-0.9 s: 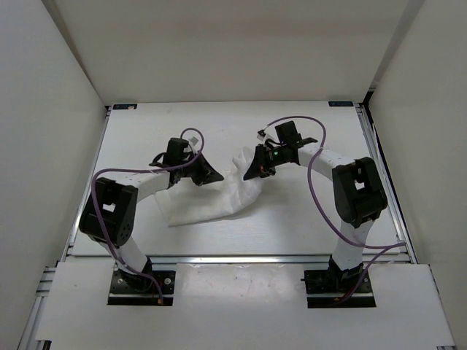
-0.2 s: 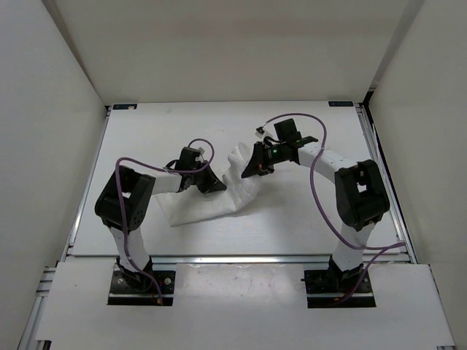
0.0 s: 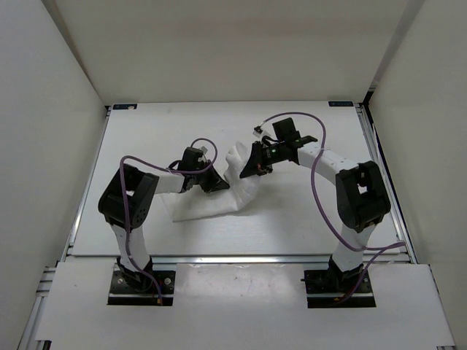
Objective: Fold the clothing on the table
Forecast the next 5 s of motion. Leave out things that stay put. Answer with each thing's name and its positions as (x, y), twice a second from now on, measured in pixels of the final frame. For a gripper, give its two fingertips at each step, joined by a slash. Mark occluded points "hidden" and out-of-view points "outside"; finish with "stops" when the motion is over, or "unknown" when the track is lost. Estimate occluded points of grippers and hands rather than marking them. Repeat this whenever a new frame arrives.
white pleated skirt: (214, 190) (223, 181) (226, 179) (226, 179) (218, 179) (216, 183) (215, 186) stops
robot's left gripper: (228, 186)/(228, 186) (237, 182)/(237, 182) (215, 165)/(215, 165) (180, 181)/(180, 181) (193, 188)/(193, 188) (195, 189)/(195, 189) (178, 187)/(178, 187) (195, 164)/(195, 164) (198, 210)/(198, 210) (191, 199)/(192, 197) (170, 203)/(174, 200)
robot's right gripper: (240, 176)/(240, 176) (238, 165)/(238, 165) (248, 166)/(248, 166) (246, 165)/(246, 165) (227, 160)/(227, 160) (206, 171)/(209, 172) (191, 166)/(193, 170) (227, 156)/(227, 156) (234, 178)/(234, 178) (235, 179)/(235, 179) (280, 171)/(284, 176)

